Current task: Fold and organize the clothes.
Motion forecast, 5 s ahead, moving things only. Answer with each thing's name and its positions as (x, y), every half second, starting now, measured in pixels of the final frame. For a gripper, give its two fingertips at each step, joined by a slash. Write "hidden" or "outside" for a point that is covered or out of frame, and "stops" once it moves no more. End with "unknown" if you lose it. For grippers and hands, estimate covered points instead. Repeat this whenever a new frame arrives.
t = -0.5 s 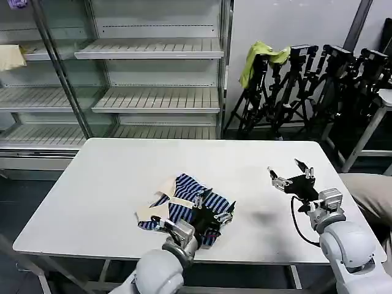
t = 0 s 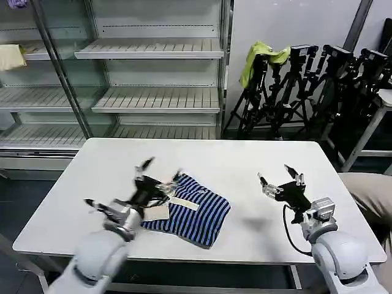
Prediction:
blue striped shirt with cream collar: (186, 211) (186, 211) (186, 211) (188, 210) (192, 207) (195, 204) stops
robot's left gripper: (161, 159)/(184, 168) (103, 155)/(129, 162) (79, 156)/(107, 164) (79, 160)/(106, 167) (79, 161)/(106, 168) (84, 159)/(111, 167) (87, 158)/(114, 166) (93, 155)/(119, 163) (98, 152)/(124, 160) (94, 147)/(120, 155) (94, 147)/(121, 156)
robot's right gripper: (261, 172)/(283, 165) (233, 199)/(253, 191) (218, 210)/(238, 201) (226, 213)/(245, 204) (230, 200)/(248, 191) (233, 186)/(251, 177) (240, 174)/(259, 166) (255, 153)/(277, 147) (260, 153)/(282, 148) (262, 155)/(284, 150) (266, 153)/(288, 148)

